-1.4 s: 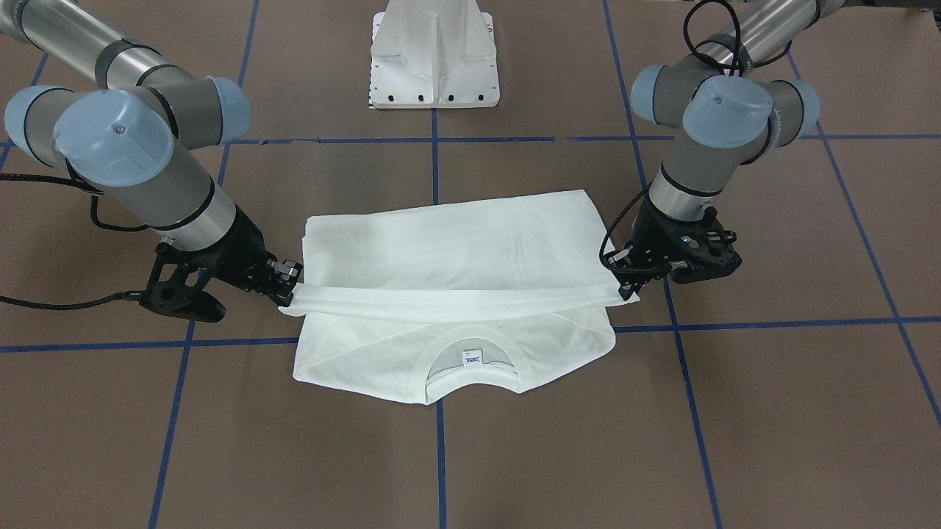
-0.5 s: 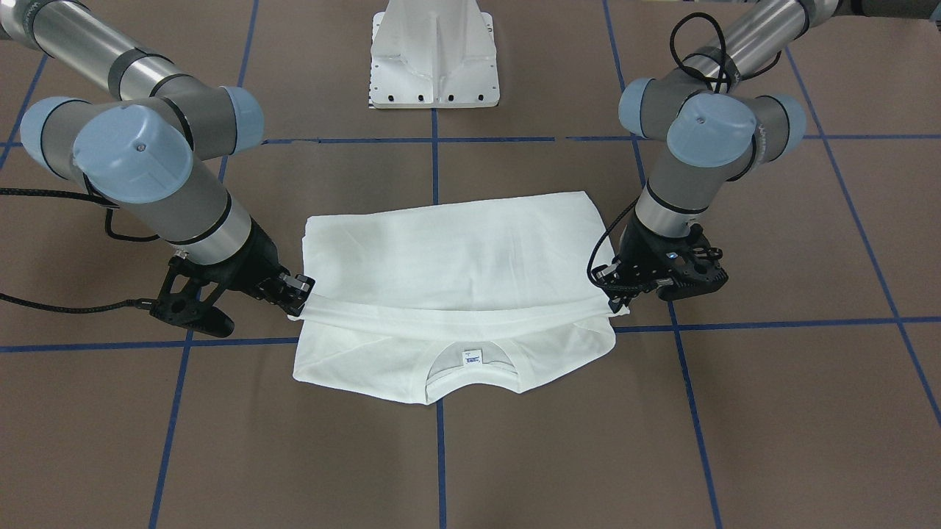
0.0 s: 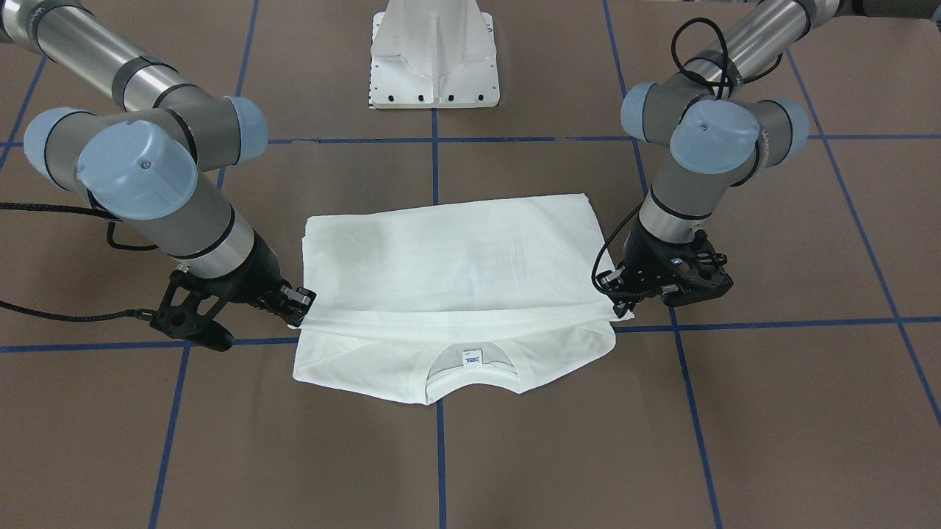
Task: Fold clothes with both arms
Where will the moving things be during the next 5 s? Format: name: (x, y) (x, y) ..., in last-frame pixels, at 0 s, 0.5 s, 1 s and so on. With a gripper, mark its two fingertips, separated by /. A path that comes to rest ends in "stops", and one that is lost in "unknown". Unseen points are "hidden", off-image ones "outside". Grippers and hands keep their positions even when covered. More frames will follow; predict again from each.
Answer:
white T-shirt: (456, 295) (456, 297) (456, 299) (456, 300) (456, 300) (456, 300) (456, 300) (456, 300) (453, 297) (416, 272) (380, 247)
robot's left gripper: (621, 313)/(619, 313) (630, 323)/(628, 323) (627, 324)/(623, 325) (642, 319)/(605, 327) (653, 314)/(603, 324) stops
robot's right gripper: (298, 320)/(297, 320) (289, 331)/(287, 331) (293, 332)/(292, 332) (310, 333)/(289, 327) (321, 307)/(269, 296) (329, 247)/(281, 239) (333, 240)/(286, 232) (339, 235)/(296, 228) (330, 231)/(318, 230) (311, 227)/(310, 226) (263, 195)/(262, 195)

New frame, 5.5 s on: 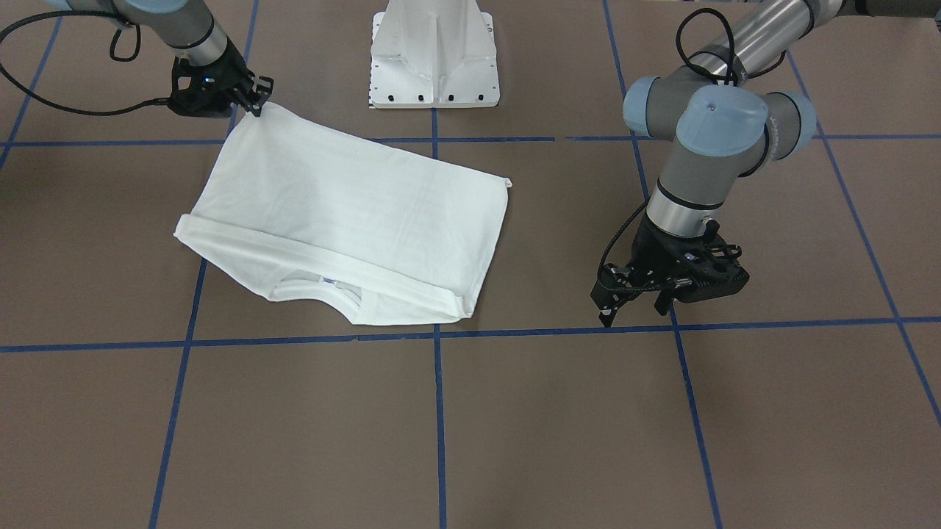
white T-shirt: (347, 223) (335, 198) (324, 175) (324, 175) (324, 175) (324, 175) (324, 175) (324, 175) (324, 175) (328, 177) (347, 193)
robot's left gripper: (656, 313)/(605, 322) (653, 312)/(602, 321) (629, 296)/(578, 303) (536, 216)/(493, 224) (484, 146)/(447, 158) (483, 142)/(447, 155) (490, 159)/(454, 171) (486, 162)/(452, 173) (478, 164)/(456, 172) (465, 164)/(464, 165) (491, 201)/(489, 202)
robot's right gripper: (258, 111)/(256, 111) (266, 50)/(263, 50) (310, 60)/(270, 60) (302, 93)/(256, 96) (281, 111)/(234, 114) (284, 119)/(238, 122) (284, 123)/(238, 125) (283, 126)/(236, 128) stops

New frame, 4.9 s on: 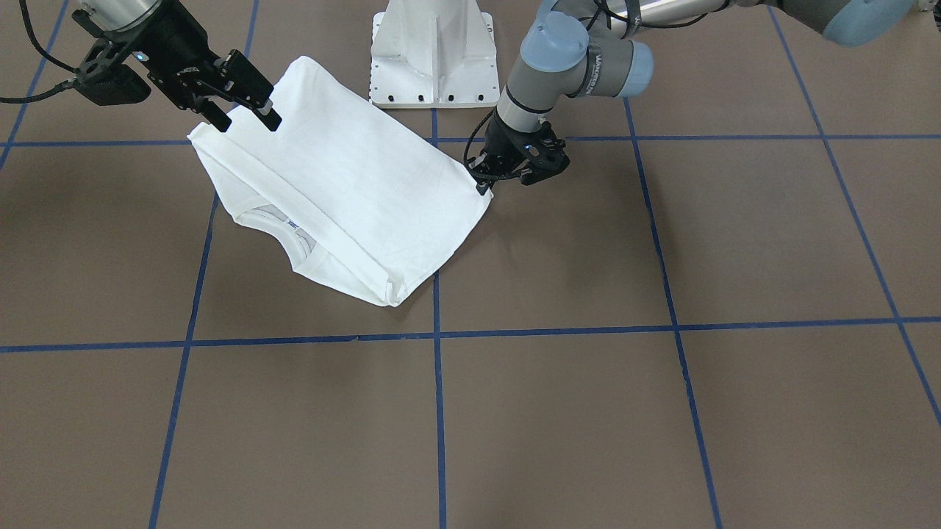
white T-shirt: (341, 185) (372, 228) (403, 270) (417, 294) (427, 314) stops
robot's left gripper: (483, 191)/(481, 192) (536, 251)/(535, 252) (533, 332)/(531, 332) (519, 401)/(517, 401) (531, 420)/(506, 424) (593, 403)/(541, 413) (643, 323)/(589, 325) (659, 252)/(606, 247) (658, 247)/(606, 242) (655, 247)/(603, 242) (648, 248)/(597, 243)
robot's right gripper: (277, 128)/(231, 129) (286, 136)/(239, 138) (279, 154)/(235, 152) (279, 157)/(234, 155) (280, 161)/(234, 159) (292, 191)/(242, 188) (332, 206)/(273, 204) (363, 207)/(308, 208) (384, 201)/(333, 204) (391, 216)/(342, 219) (380, 220)/(331, 223)

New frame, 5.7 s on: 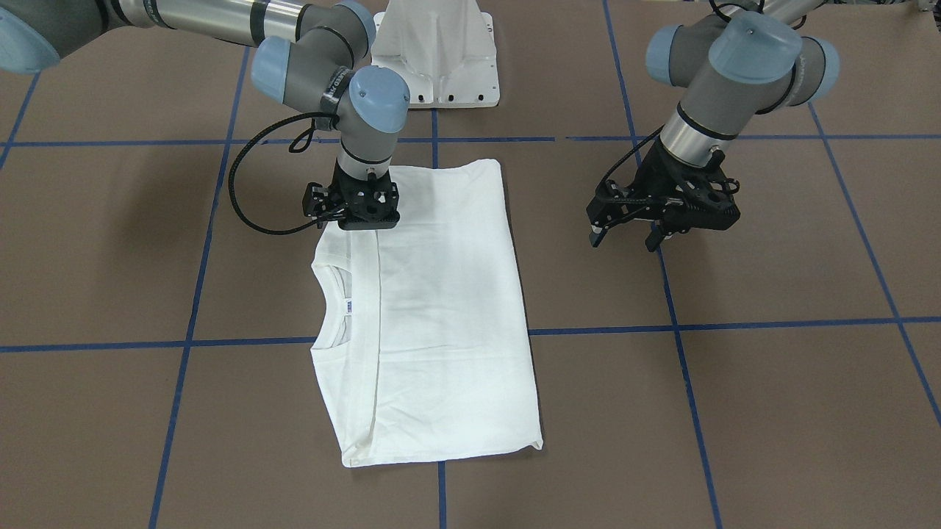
robot's left gripper: (645, 248)/(594, 243) (641, 246)/(589, 241) (636, 244)/(585, 239) (616, 232)/(567, 228) (547, 188)/(504, 189) (506, 162)/(467, 165) (502, 170)/(467, 172) (501, 172)/(469, 174) (495, 174)/(474, 176) (491, 174)/(476, 175) (483, 174)/(482, 174)
robot's right gripper: (369, 224)/(320, 226) (348, 231)/(298, 233) (314, 221)/(262, 224) (318, 206)/(264, 212) (336, 172)/(280, 181) (344, 159)/(288, 169) stops

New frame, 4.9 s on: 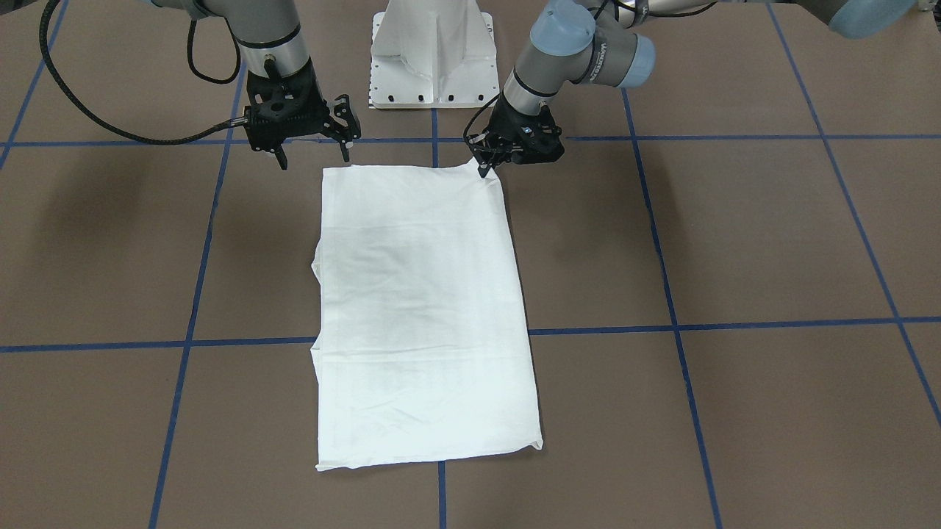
robot's right gripper: (345, 160)/(288, 167) (361, 164)/(309, 157) (369, 178)/(327, 158) (371, 182)/(331, 160) (379, 179)/(340, 159) (377, 187)/(339, 166) (376, 188)/(338, 167) (376, 186)/(339, 164) (377, 184)/(340, 162) (377, 184)/(341, 162) (379, 180)/(348, 162)

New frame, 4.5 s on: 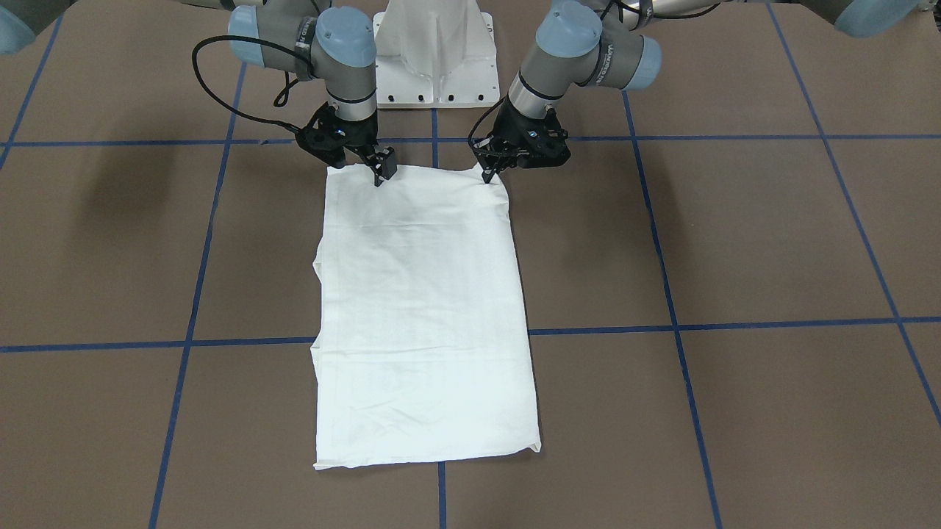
white T-shirt: (422, 317) (419, 315) (416, 312) (415, 299) (422, 260) (428, 220) (432, 206) (436, 196) (437, 216) (438, 238) (438, 247)
robot's left gripper: (487, 180)/(486, 180) (487, 180)/(486, 180) (487, 180)/(486, 180) (487, 179)/(485, 180) (488, 162)/(487, 163) (491, 97)/(490, 97) (498, 47)/(496, 47) (496, 81)/(495, 80) (507, 159)/(506, 159) (509, 202)/(507, 202) (514, 221)/(513, 221)
robot's right gripper: (377, 184)/(341, 162) (379, 180)/(348, 162) (376, 178)/(355, 167) (370, 172)/(367, 171) (376, 158)/(373, 156) (389, 100)/(386, 99) (393, 59)/(389, 59) (382, 96)/(379, 95) (381, 175)/(377, 174) (387, 203)/(384, 201) (394, 222)/(391, 220)

